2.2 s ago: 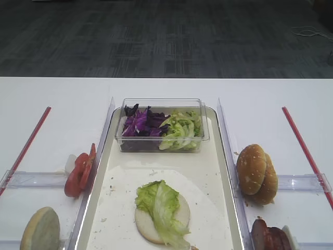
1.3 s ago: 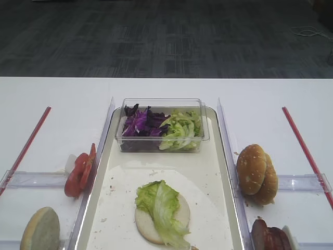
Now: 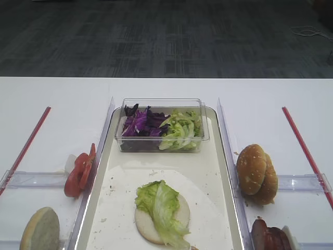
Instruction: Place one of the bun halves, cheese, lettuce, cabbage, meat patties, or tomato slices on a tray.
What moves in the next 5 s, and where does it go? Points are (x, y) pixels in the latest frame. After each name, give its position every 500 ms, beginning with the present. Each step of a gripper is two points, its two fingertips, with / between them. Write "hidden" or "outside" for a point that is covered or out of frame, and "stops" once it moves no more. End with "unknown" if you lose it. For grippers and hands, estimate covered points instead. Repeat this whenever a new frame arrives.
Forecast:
robot's right gripper: outside outside (325, 188)/outside (267, 210)/(303, 214) (251, 215)/(286, 218) (250, 218)/(285, 221) (242, 232)/(274, 233) (242, 236)/(270, 237) (242, 238)/(270, 238) (247, 239)/(268, 239) (256, 240)/(262, 240)

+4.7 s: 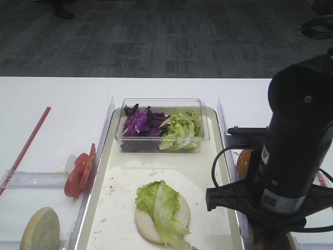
round pink meat patty: (262, 240) (264, 240) (264, 235) (248, 227) (231, 218) (204, 214) (173, 212) (151, 207) (155, 205) (158, 205) (159, 209)
robot's right gripper: (251, 240)/(265, 240) (257, 240)/(262, 240) (258, 240)/(263, 240) (263, 236)/(269, 236) (232, 217)/(237, 218) (201, 202)/(206, 203) (169, 205)/(173, 206) (153, 203)/(157, 205) (157, 199)/(161, 201) (160, 198)/(164, 199) (162, 204)/(165, 206)

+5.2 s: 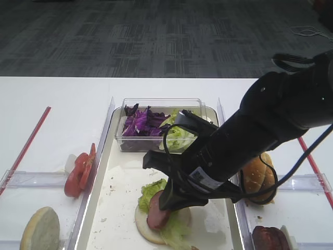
robot's right gripper: (161, 204)/(166, 206) (157, 205)/(175, 210) (167, 202)/(187, 206) (176, 187)/(197, 188) (194, 163)/(216, 162) (203, 141)/(226, 139) (212, 135)/(234, 134) (244, 121)/(266, 121) (280, 107)/(302, 109) (292, 104)/(316, 105) (331, 125)/outside

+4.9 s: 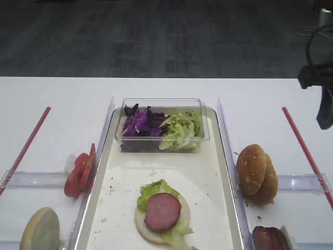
robot's right gripper: (324, 123)/outside outside outside outside stops

